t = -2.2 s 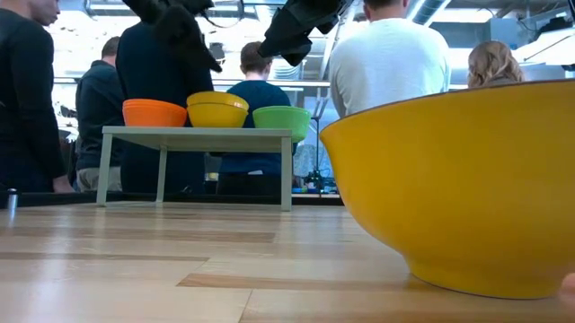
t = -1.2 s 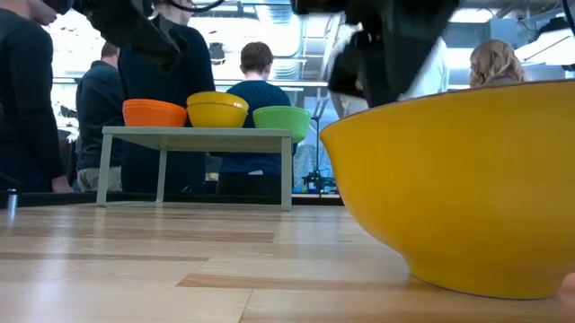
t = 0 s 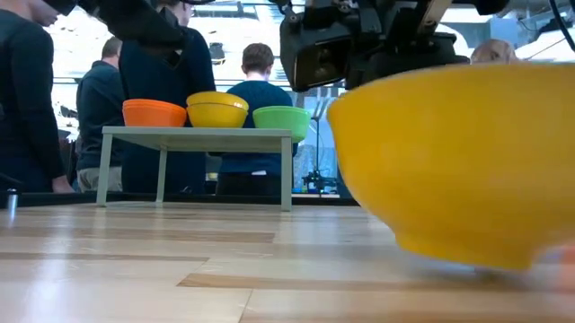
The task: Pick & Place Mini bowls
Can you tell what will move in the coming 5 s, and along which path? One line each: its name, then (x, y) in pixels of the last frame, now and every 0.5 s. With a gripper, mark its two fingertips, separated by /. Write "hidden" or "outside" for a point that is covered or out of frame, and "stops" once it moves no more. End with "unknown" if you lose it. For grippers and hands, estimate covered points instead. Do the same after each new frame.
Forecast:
yellow bowl: (474, 161) (337, 136) (287, 132) (273, 132) (267, 122) (224, 135) (196, 129) (196, 96) (195, 64) (211, 69) (217, 92)
robot's left gripper: (187, 38)/(180, 31) outside (233, 63)/(210, 65) (241, 124)/(218, 132) (232, 124)/(230, 124) (180, 141)/(178, 141) (132, 58)/(130, 57) (159, 33)/(158, 33) (186, 41)/(186, 41) (207, 66)/(207, 66) (212, 89)/(212, 88)
robot's right gripper: (413, 187)/(410, 189) (333, 156)/(332, 158) (299, 156)/(300, 157) (298, 150)/(300, 152) (285, 135)/(292, 144) (274, 125)/(285, 144) (274, 133)/(282, 148) (293, 79)/(295, 87) (330, 115)/(331, 121) (331, 61)/(330, 69) (333, 66)/(330, 74)

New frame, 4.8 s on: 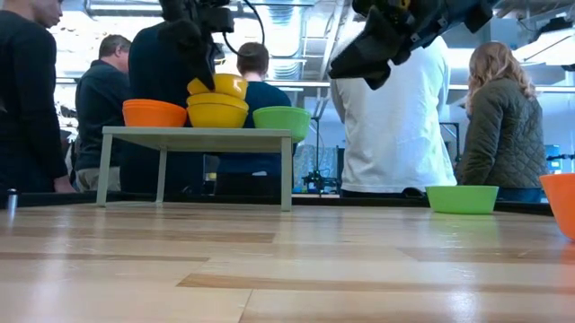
robot's left gripper: (212, 86)/(211, 86) (211, 91)/(210, 91) (208, 95)/(208, 95) (209, 95)/(208, 95) (209, 96)/(207, 96) (211, 94)/(208, 94) (210, 85)/(206, 86) (214, 79)/(209, 79) (211, 36)/(206, 33) (170, 54)/(159, 48) (164, 83)/(153, 78)
robot's right gripper: (332, 64)/(329, 72) (333, 66)/(331, 74) (334, 67)/(332, 76) (334, 67)/(332, 76) (334, 67)/(332, 76) (334, 67)/(332, 76) (334, 68)/(332, 77) (334, 69)/(333, 77) (337, 65)/(335, 74) (326, 87)/(324, 96) (448, 80)/(434, 93)

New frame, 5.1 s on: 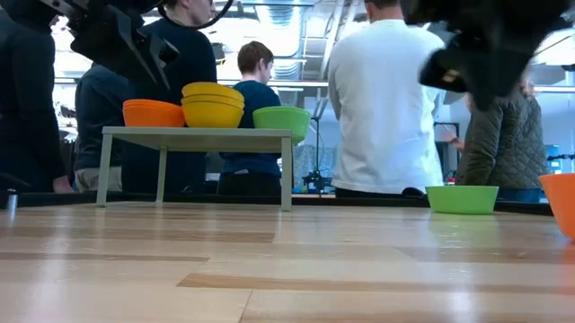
orange bowl: (573, 207) (569, 208) (564, 208) (559, 208) (526, 196) (343, 129) (278, 123) (275, 129) (236, 116) (185, 99) (135, 82)
robot's left gripper: (167, 83)/(156, 78) (166, 83)/(155, 78) (169, 80)/(158, 75) (170, 79)/(159, 74) (175, 73)/(165, 68) outside (228, 52)/(213, 53) (254, 87)/(238, 94) (237, 143)/(228, 148) (185, 160)/(185, 160) (102, 67)/(101, 67)
robot's right gripper: (494, 99)/(478, 111) (573, 185)/(551, 187) outside/(559, 176) (547, 187)/(530, 185) (499, 203)/(495, 203) (361, 139)/(361, 140) (296, 133)/(297, 133) (309, 137)/(309, 137) (299, 113)/(302, 118) (294, 102)/(303, 121) (296, 98)/(305, 119)

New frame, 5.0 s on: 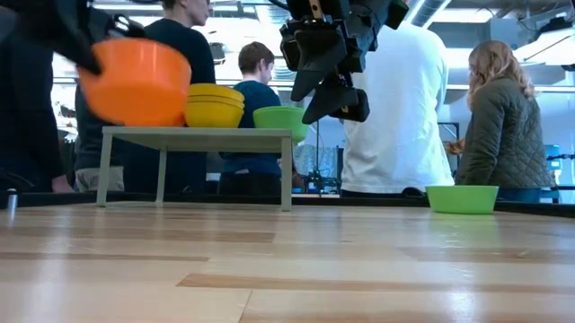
orange bowl: (135, 82) (137, 62) (141, 50) (147, 67) (153, 85) (154, 92) (152, 95) (152, 100) (152, 108) stops
robot's left gripper: (102, 67)/(101, 67) (127, 25)/(127, 25) (135, 50)/(135, 50) (147, 69)/(147, 69) (153, 86)/(153, 86) (153, 91)/(153, 91) (154, 90)/(154, 90) (158, 98)/(157, 97) (155, 55)/(153, 52) (177, 1)/outside (180, 66)/(174, 60)
robot's right gripper: (296, 98)/(305, 119) (282, 103)/(290, 118) (280, 102)/(288, 117) (280, 102)/(288, 117) (280, 102)/(288, 117) (282, 98)/(289, 114) (283, 95)/(290, 111) (283, 95)/(290, 111) (282, 97)/(288, 112) (325, 121)/(331, 132) (426, 111)/(426, 114)

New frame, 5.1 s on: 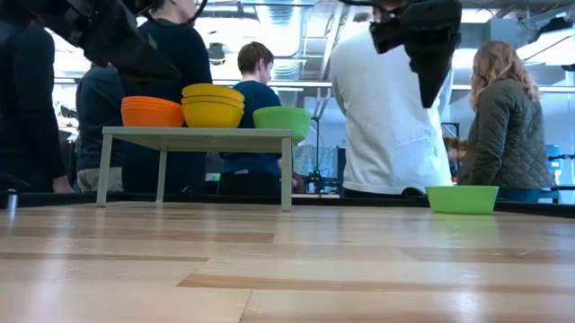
green bowl: (462, 199) (462, 199) (464, 196) (464, 197) (465, 198) (465, 199) (460, 191) (406, 139) (349, 106) (311, 104) (281, 103)
robot's left gripper: (180, 69)/(175, 63) (169, 97)/(164, 91) (175, 88)/(170, 82) (175, 88)/(170, 81) (177, 84)/(172, 77) (176, 84)/(171, 77) (176, 83)/(171, 76) (177, 81)/(172, 74) (178, 79)/(173, 72) (182, 73)/(176, 66) (183, 73)/(177, 66)
robot's right gripper: (425, 106)/(425, 109) (469, 170)/(474, 170) (449, 194)/(452, 191) (457, 202)/(459, 199) (451, 183)/(453, 181) (439, 188)/(442, 186) (445, 199)/(445, 197) (415, 149)/(415, 149) (316, 45)/(316, 45) (292, 76)/(292, 76) (287, 104)/(287, 104)

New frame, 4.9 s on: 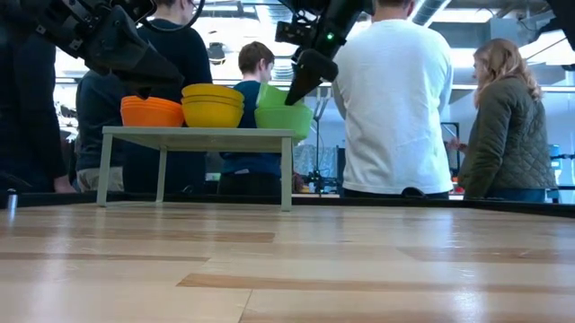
green bowl: (281, 102) (282, 107) (283, 111) (284, 115) (284, 115) (282, 115) (273, 115) stops
robot's left gripper: (183, 73)/(177, 66) (183, 72)/(177, 65) (183, 72)/(177, 65) (183, 72)/(177, 65) (179, 70)/(174, 61) (181, 68)/(175, 59) (181, 67)/(175, 58) (181, 59)/(175, 50) (158, 47)/(156, 41) (149, 52)/(147, 46) (135, 46)/(132, 41)
robot's right gripper: (286, 104)/(286, 104) (288, 104)/(288, 103) (286, 101)/(285, 98) (282, 77)/(281, 72) (337, 119)/(337, 118) (314, 125)/(314, 125) (305, 121)/(305, 121) (326, 47)/(326, 47) (356, 44)/(356, 44) (404, 21)/(404, 21) (425, 51)/(425, 51)

